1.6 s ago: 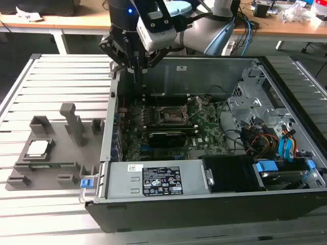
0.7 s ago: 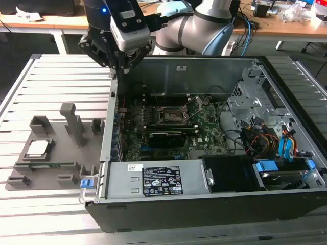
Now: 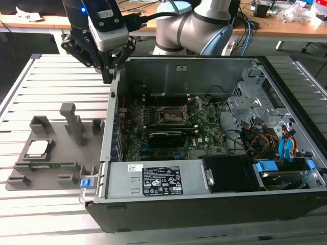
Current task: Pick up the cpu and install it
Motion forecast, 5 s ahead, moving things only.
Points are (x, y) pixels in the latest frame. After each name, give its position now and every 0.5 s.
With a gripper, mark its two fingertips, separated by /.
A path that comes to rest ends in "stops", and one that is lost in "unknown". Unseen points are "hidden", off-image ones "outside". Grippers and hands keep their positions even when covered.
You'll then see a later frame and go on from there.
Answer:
gripper: (111, 83)/(111, 83) (102, 83)/(102, 83) (95, 83)/(94, 83) (88, 84)/(88, 83) (84, 84)/(83, 84) (79, 84)/(78, 84) (71, 84)/(71, 84) (63, 84)/(63, 84) (54, 84)/(54, 84) (43, 84)/(43, 84) (32, 85)/(32, 85)

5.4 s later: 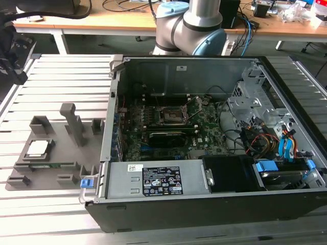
gripper: (24, 85)/(23, 85) (15, 85)/(15, 85) (6, 85)/(5, 85) (3, 86)/(3, 86) (3, 86)/(3, 86) (3, 86)/(3, 86) (12, 85)/outside (13, 85)/outside (12, 88)/outside (14, 91)/outside (15, 93)/outside

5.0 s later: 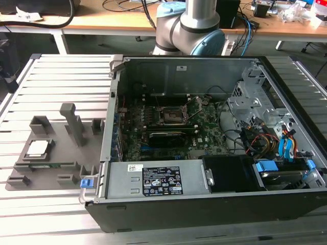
gripper: (15, 93)/outside (16, 94)/outside (17, 96)/outside (18, 98)/outside (19, 99)/outside (20, 101)/outside (21, 102)/outside (22, 104)/(1, 103) (23, 105)/(2, 105) (24, 106)/(3, 106) (25, 107)/(4, 107)

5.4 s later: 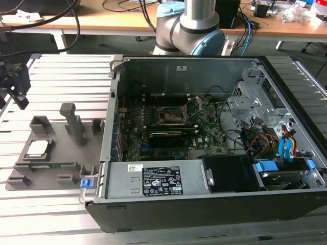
gripper: (26, 109)/(5, 109) (27, 111)/(6, 111) (28, 113)/(8, 113) (29, 114)/(9, 114) (30, 116)/(10, 116) (31, 118)/(12, 118) (33, 120)/(13, 120) (34, 122)/(14, 121) (35, 123)/(16, 123) (36, 124)/(17, 124) (36, 125)/(17, 125)

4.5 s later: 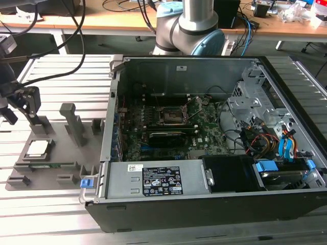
gripper: (36, 124)/(17, 124) (36, 125)/(17, 125) (37, 127)/(19, 127) (38, 128)/(19, 128) (39, 129)/(20, 129) (40, 131)/(22, 131) (41, 132)/(23, 132) (42, 134)/(24, 134) (42, 138)/(24, 138) (41, 143)/(22, 144) (41, 145)/(22, 146)

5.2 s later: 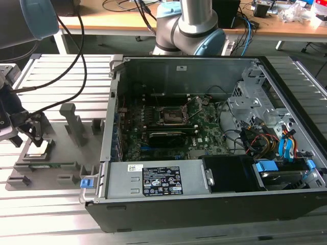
gripper: (41, 146)/(22, 146) (41, 146)/(22, 147) (45, 145)/(17, 146) (52, 148)/(24, 151) (54, 149)/(27, 152) (55, 150)/(28, 152) (54, 150)/(29, 152) (51, 151)/(33, 153) (51, 151)/(33, 153) (49, 149)/(31, 150) (48, 146)/(29, 148)

